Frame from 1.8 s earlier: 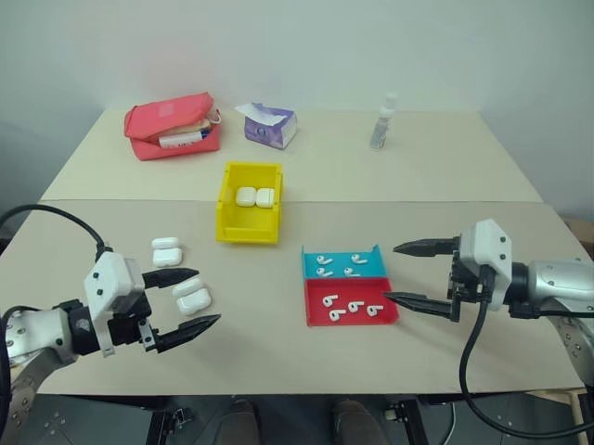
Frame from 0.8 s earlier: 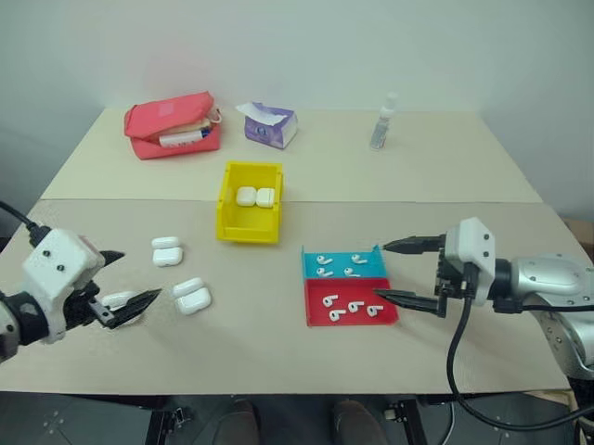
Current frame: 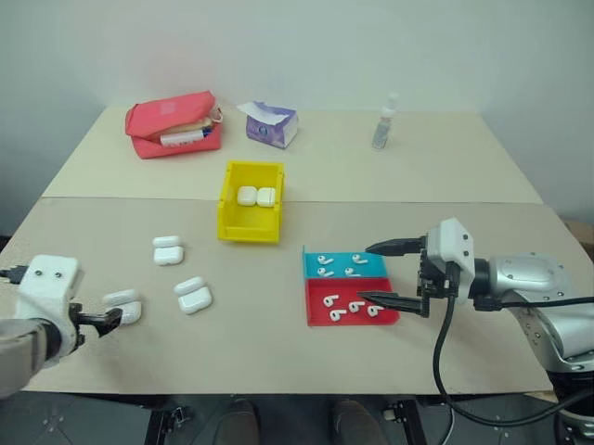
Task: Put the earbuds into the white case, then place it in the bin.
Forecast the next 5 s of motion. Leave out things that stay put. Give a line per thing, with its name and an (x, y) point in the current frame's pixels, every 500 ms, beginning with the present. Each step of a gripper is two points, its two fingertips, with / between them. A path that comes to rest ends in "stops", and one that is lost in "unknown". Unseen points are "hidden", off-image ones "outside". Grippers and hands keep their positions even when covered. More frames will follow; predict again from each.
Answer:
white earbud charging case: (122, 309) (122, 309) (121, 307) (119, 305) (118, 303) (118, 303) (122, 301) (114, 304) (128, 159) (322, 127) (315, 193)
left gripper: (67, 299)/(122, 314) (93, 308)/(144, 313) (93, 313)/(145, 319) (75, 323)/(127, 331) (72, 313)/(127, 320) (87, 293)/(138, 298) (100, 299)/(148, 304) (98, 306)/(134, 310) (110, 167)/(156, 164) (314, 122)/(347, 147) (309, 188)/(335, 218)
right gripper: (365, 249)/(357, 293) (367, 250)/(358, 294) (369, 253)/(360, 297) (370, 256)/(360, 300) (370, 258)/(359, 301) (369, 255)/(359, 299) (371, 258)/(359, 301) (375, 258)/(362, 301) (367, 242)/(350, 283) (368, 235)/(349, 273) (371, 247)/(355, 291)

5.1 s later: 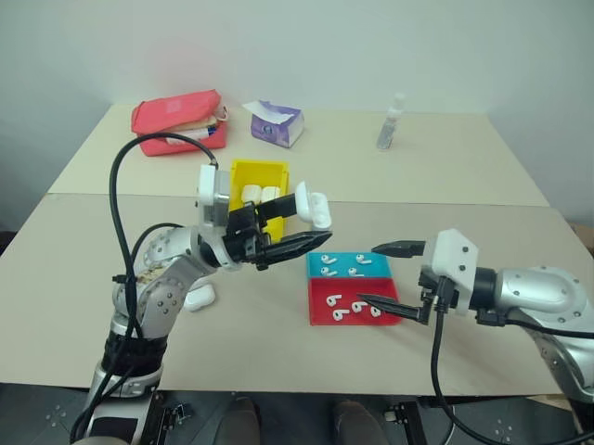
white earbud charging case: (314, 207) (309, 222) (310, 240) (311, 251) (315, 250) (309, 249) (302, 249) (301, 253) (300, 254) (299, 257) (297, 258)
white earbud: (379, 311) (379, 311) (381, 311) (380, 309) (367, 295) (364, 295) (366, 300) hidden hidden hidden hidden
left gripper: (308, 201)/(332, 233) (303, 215)/(327, 242) (303, 231)/(327, 264) (303, 240)/(329, 276) (307, 239)/(334, 275) (303, 239)/(328, 274) (296, 240)/(318, 275) (295, 245)/(317, 279) (295, 245)/(317, 280) (293, 248)/(315, 282) (292, 249)/(314, 283)
right gripper: (371, 249)/(356, 295) (370, 271)/(371, 305) (376, 282)/(378, 317) (378, 290)/(377, 321) (373, 291)/(375, 301) (367, 286)/(368, 302) (354, 286)/(354, 311) (339, 306)/(342, 331) stops

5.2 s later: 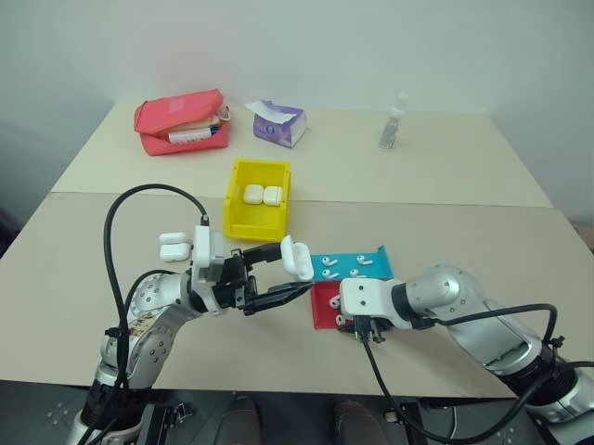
white earbud charging case: (297, 259) (297, 259) (280, 228) (306, 218) (316, 220) (320, 220) (321, 220) (321, 220) (321, 215) (317, 206) (315, 211)
white earbud: (343, 319) (343, 318) (329, 280) (322, 197) (326, 196) (326, 201) (326, 205) (327, 210) (326, 207) (321, 200) (319, 204)
left gripper: (291, 249)/(314, 284) (291, 250)/(314, 284) (276, 222)/(298, 249) (301, 211)/(323, 241) (311, 213)/(331, 246) (314, 213)/(335, 246) (316, 213)/(336, 246) (316, 213)/(337, 246) (315, 208)/(337, 240) (312, 200)/(334, 230) (310, 204)/(332, 236)
right gripper: (343, 310)/(338, 329) (343, 315)/(339, 324) (327, 275)/(324, 285) (321, 193)/(314, 200) (325, 191)/(317, 200) (326, 194)/(317, 205) (328, 193)/(317, 210) (334, 186)/(317, 215) (348, 172)/(326, 205) (370, 175)/(354, 205) (355, 229)/(357, 254)

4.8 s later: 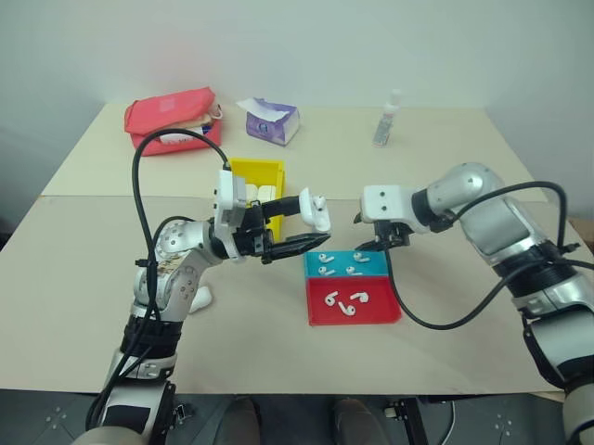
white earbud charging case: (315, 210) (316, 211) (315, 216) (315, 217) (318, 218) (319, 219) (321, 217) (323, 216) (325, 215) (330, 215) (349, 220)
white earbud: (318, 204) (320, 204) (319, 209) (318, 210) (324, 210) (325, 212) (326, 210) (328, 209) (329, 208) (330, 208) hidden
white earbud: (360, 258) (360, 258) (360, 258) (357, 254) (371, 180) (360, 195) (342, 213) (336, 219) (332, 223) (337, 225) (354, 228)
left gripper: (310, 204)/(331, 235) (311, 204)/(333, 236) (309, 209)/(332, 241) (309, 210)/(331, 243) (313, 208)/(334, 244) (313, 210)/(334, 244) (316, 210)/(336, 243) (319, 210)/(338, 242) (320, 209)/(340, 241) (323, 208)/(344, 239) (339, 208)/(361, 241)
right gripper: (354, 221)/(355, 248) (357, 241)/(359, 262) (358, 244)/(359, 262) (357, 250)/(357, 259) (370, 178)/(365, 184) (361, 189)/(353, 199) (344, 204)/(335, 217) (335, 210)/(328, 224) (334, 214)/(325, 238) (340, 222)/(334, 249) (314, 212)/(312, 221)

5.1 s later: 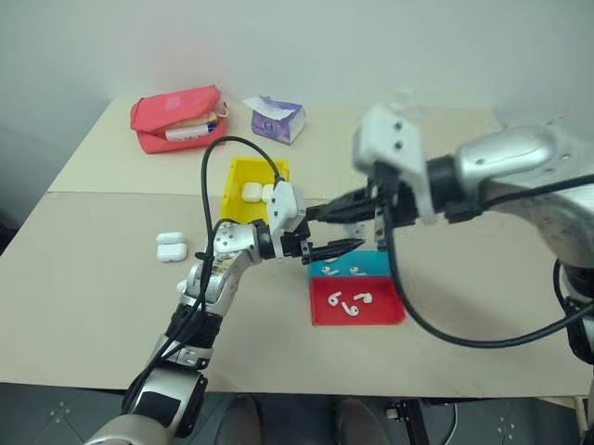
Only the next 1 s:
white earbud charging case: (353, 221) (319, 192) (255, 178)
left gripper: (342, 208)/(365, 241) (311, 182)/(335, 209) (243, 178)/(269, 184)
right gripper: (309, 210)/(308, 216) (347, 201)/(345, 205) (334, 226)/(333, 230)

